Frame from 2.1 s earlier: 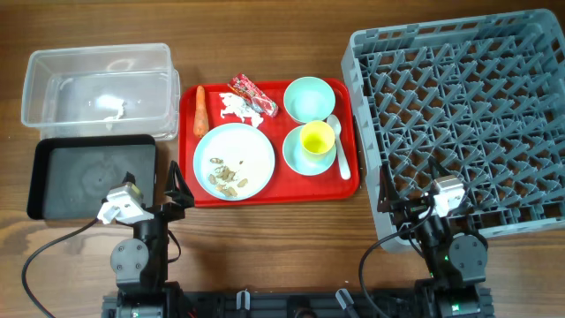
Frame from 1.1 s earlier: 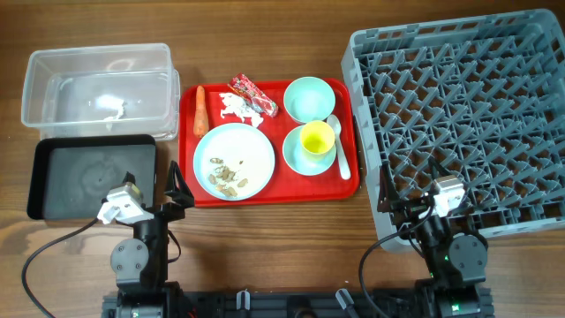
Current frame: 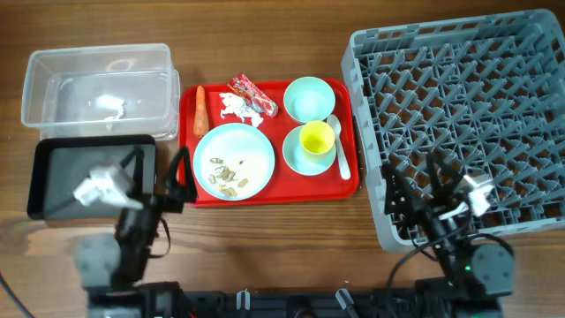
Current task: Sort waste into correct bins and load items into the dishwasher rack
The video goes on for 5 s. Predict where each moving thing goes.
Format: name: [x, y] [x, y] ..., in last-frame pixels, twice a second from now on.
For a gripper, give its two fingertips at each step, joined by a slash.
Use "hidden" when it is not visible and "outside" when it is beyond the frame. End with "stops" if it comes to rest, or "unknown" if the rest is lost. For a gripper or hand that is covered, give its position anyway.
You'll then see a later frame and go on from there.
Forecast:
yellow cup: [317, 140] [317, 140] [317, 140] [317, 140] [305, 123] [287, 85] [303, 92] [321, 97] [404, 136] [409, 160] [406, 165]
robot's left gripper: [141, 148]/[183, 148] [187, 80]/[226, 67] [269, 113]/[308, 111] [297, 131]/[308, 132] [290, 124]/[290, 124] [264, 83]/[264, 83] [289, 98]/[289, 98] [279, 101]/[290, 85] [256, 91]/[272, 73] [255, 95]/[272, 76] [230, 96]/[252, 74]
robot's right gripper: [390, 165]/[427, 155] [390, 131]/[437, 132] [371, 124]/[414, 130] [371, 132]/[414, 139] [371, 133]/[414, 140] [333, 115]/[356, 99] [301, 123]/[315, 92] [322, 125]/[335, 108] [410, 168]/[438, 176] [390, 161]/[428, 174] [362, 127]/[393, 129]

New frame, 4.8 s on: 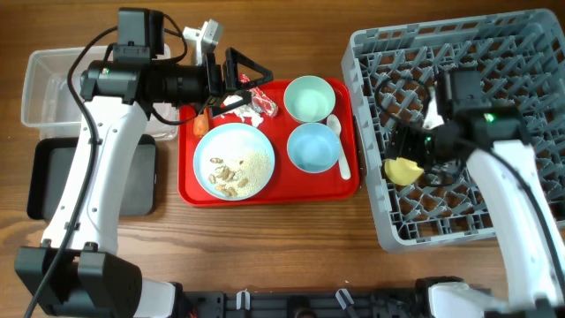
light blue bowl: [313, 148] [313, 148] [313, 148] [322, 141] [375, 105] [427, 89] [469, 79] [453, 91] [431, 103] stops
robot's left gripper: [250, 96]/[270, 77] [144, 121]/[173, 88] [59, 158]/[80, 112] stops
robot's right gripper: [386, 148]/[422, 159] [327, 141]/[354, 140] [327, 146]/[343, 148] [336, 155]/[337, 155] [435, 105]/[435, 105] [474, 70]/[475, 70] [491, 73]/[491, 73] [459, 79]/[482, 68] [358, 76]/[400, 62] [314, 100]/[333, 104] [321, 109]/[336, 114]

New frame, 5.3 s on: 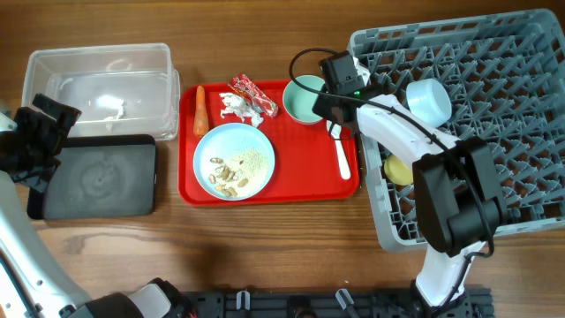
mint green bowl: [308, 100] [358, 66] [475, 52] [526, 69] [514, 77] [501, 78] [496, 67] [495, 52] stops
robot's right gripper: [331, 107]/[331, 108] [353, 69]/[353, 69] [531, 61]/[532, 61] [532, 65]/[532, 65] [532, 69]/[533, 69] [506, 71]/[507, 70] [488, 43]/[506, 38] [456, 31]/[480, 24] [384, 37]/[408, 26] [340, 47]/[371, 37] [363, 31]/[439, 47]

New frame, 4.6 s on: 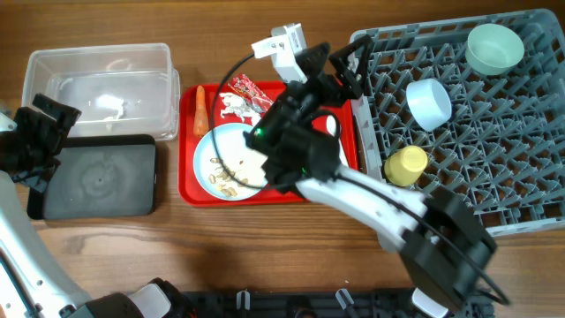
mint green bowl: [494, 49] [494, 49] [494, 49] [494, 49] [494, 49] [494, 49] [494, 49] [494, 49] [496, 55] [504, 69] [498, 60]
robot's right gripper: [330, 44]/[369, 39] [353, 37]/[428, 47] [316, 52]/[339, 18] [250, 42]/[258, 8] [212, 112]/[247, 70] [439, 42]/[479, 63] [506, 47]/[524, 79] [498, 65]/[508, 84] [504, 78]/[514, 96] [502, 86]/[506, 92] [498, 74]/[508, 87]

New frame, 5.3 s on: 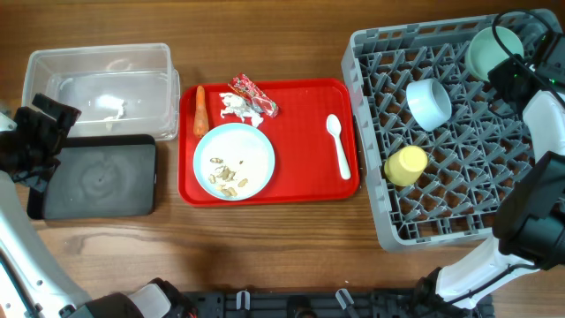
mint green bowl: [494, 55] [521, 49] [529, 50] [535, 52] [534, 59] [519, 76] [512, 77] [497, 75] stops
robot's right gripper: [503, 77]/[505, 79] [532, 73]/[532, 73] outside outside [544, 51]/[545, 51] [529, 64]/[529, 64] [516, 64]/[523, 59] [486, 62]/[500, 52] [416, 30]/[442, 19] [332, 94]/[348, 90] [314, 148]/[335, 144]

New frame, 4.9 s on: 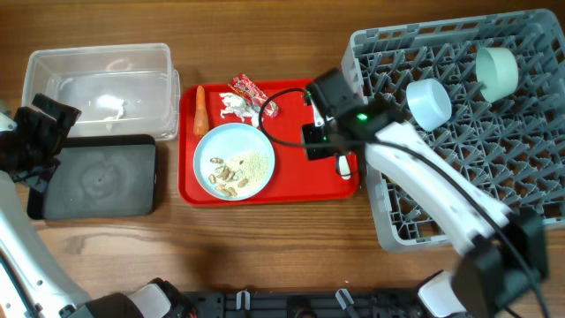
white plastic spoon: [339, 146] [339, 146] [331, 148] hidden hidden [372, 125] stops
robot's left gripper: [58, 158]/[79, 113] [58, 158]/[79, 113] [58, 158]/[79, 113] [58, 158]/[79, 113] [58, 158]/[79, 113] [58, 158]/[79, 113] [58, 158]/[79, 113] [58, 158]/[79, 113] [58, 158]/[79, 113] [57, 159]/[78, 113] [102, 113]/[124, 74]
robot's right gripper: [307, 146]/[324, 143] [331, 148]/[346, 146] [329, 146]/[331, 145] [376, 94]/[380, 93] [359, 105]/[380, 101] [348, 120]/[390, 113] [388, 127]/[443, 113] [376, 171]/[423, 156] [372, 174]/[417, 160] stops

